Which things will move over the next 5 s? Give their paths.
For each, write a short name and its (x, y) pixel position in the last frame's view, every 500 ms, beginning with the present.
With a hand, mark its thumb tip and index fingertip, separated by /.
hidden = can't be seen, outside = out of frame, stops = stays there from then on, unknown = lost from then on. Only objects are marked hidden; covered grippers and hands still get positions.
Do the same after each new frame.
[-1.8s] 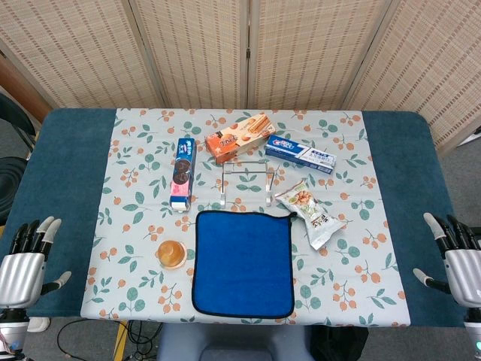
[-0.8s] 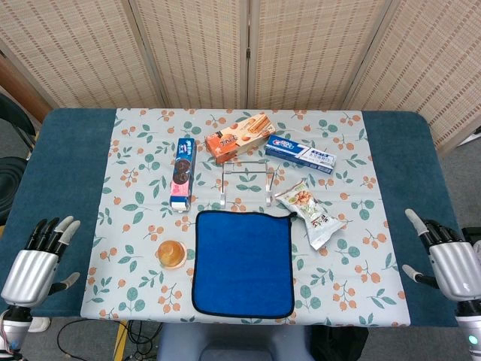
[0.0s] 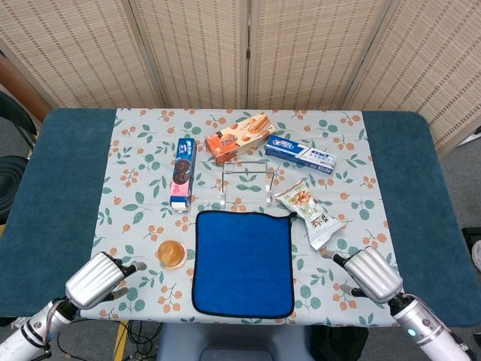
left robot hand: (127, 290)/(145, 268) (146, 304)/(166, 285) (169, 311)/(189, 296) (182, 310)/(199, 296) (187, 310)/(203, 297) (194, 309)/(207, 298) (198, 306)/(205, 300) (197, 303)/(201, 300) stops
right robot hand: (342, 287)/(322, 255) (319, 300)/(295, 272) (312, 296)/(292, 274) (308, 300)/(288, 280) (309, 302)/(289, 282) (311, 301)/(291, 281) (311, 301)/(292, 280) (305, 304)/(286, 287) (294, 313)/(276, 301) (289, 315)/(272, 303) (284, 312)/(270, 302)

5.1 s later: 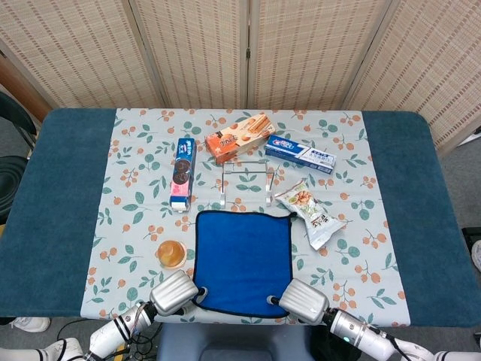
blue and grey towel: (243, 263) (243, 262) (243, 259) (243, 255) (243, 240) (246, 221) (252, 202) (259, 188) (257, 178) (246, 175) (243, 176)
left robot hand: (195, 303)/(199, 301) (194, 303)/(199, 300) (192, 301)/(197, 298) (189, 290)/(195, 286) (196, 258)/(203, 254) (210, 223)/(216, 216) (222, 190)/(226, 184) (224, 166)/(227, 159) (211, 147)/(214, 141) (195, 141)/(197, 135) (191, 145)/(193, 139)
right robot hand: (283, 311)/(270, 302) (277, 307)/(269, 300) (276, 302)/(271, 296) (274, 293)/(268, 288) (285, 257)/(279, 251) (291, 217)/(285, 210) (298, 184)/(293, 176) (302, 161)/(298, 154) (294, 147)/(290, 141) (282, 145)/(278, 137) (273, 150)/(270, 142)

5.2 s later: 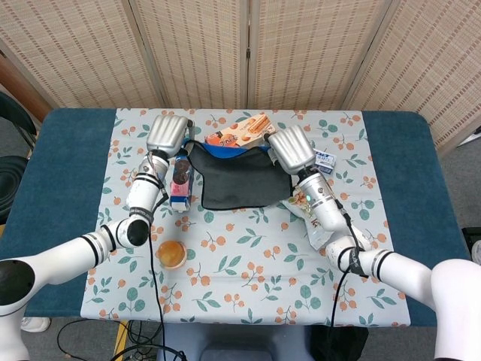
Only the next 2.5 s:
blue and grey towel: (242, 176) (242, 175) (244, 179) (246, 187) stops
left robot hand: (189, 146)/(192, 140) (191, 146)/(194, 139) (190, 151)/(192, 128) (184, 160)/(185, 110) (151, 172)/(148, 130) (106, 206)/(101, 163)
right robot hand: (271, 151)/(267, 144) (275, 150)/(270, 142) (284, 153)/(275, 132) (295, 161)/(281, 115) (326, 165)/(320, 148) (370, 204)/(364, 186)

